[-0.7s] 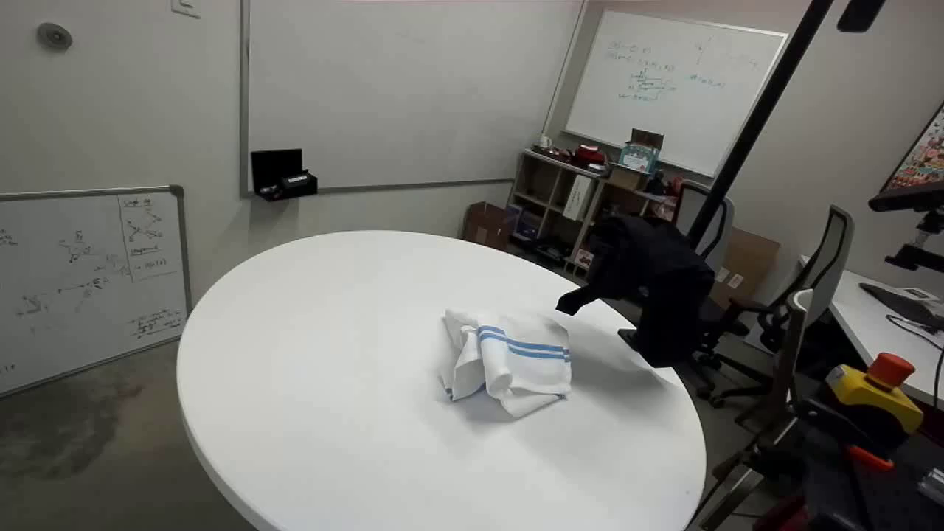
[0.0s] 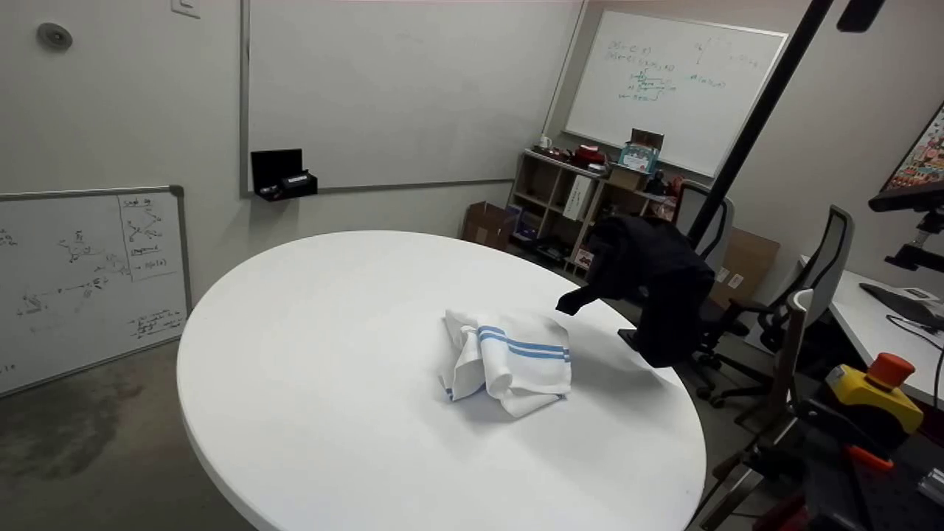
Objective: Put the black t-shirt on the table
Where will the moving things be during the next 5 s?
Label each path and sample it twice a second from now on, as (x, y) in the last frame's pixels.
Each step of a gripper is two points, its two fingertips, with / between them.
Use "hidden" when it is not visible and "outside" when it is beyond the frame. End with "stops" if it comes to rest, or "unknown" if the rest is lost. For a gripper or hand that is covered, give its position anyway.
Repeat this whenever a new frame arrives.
black t-shirt: (652, 283) (652, 283) (652, 283) (652, 283) (652, 283) (652, 283) (652, 283) (652, 283) (652, 286) (650, 286) (637, 264)
gripper: (847, 31)/outside (844, 32)/outside (786, 57)/(750, 28) (719, 104)/(675, 86) (684, 151)/(637, 139) (676, 183)/(629, 173) (673, 210)/(624, 200) (671, 224)/(622, 214) (671, 235)/(624, 225) (655, 238)/(635, 233) (643, 226)/(637, 224)

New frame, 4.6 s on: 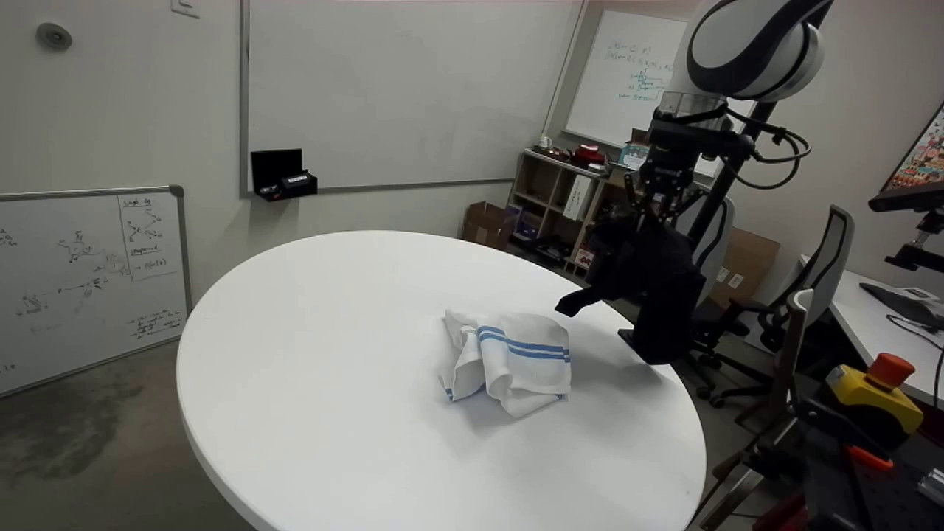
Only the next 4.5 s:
black t-shirt: (649, 286) (634, 258) (620, 230) (611, 208) (676, 267) (650, 322) (608, 367) (544, 361) (517, 399) (493, 434)
gripper: (651, 237)/(637, 234) (640, 215)/(634, 213) (639, 126)/(633, 122) (671, 72)/(664, 66) (729, 111)/(722, 106) (719, 195)/(713, 194) (648, 253)/(641, 253) (595, 240)/(583, 239) (610, 232)/(567, 226) (640, 204)/(583, 188)

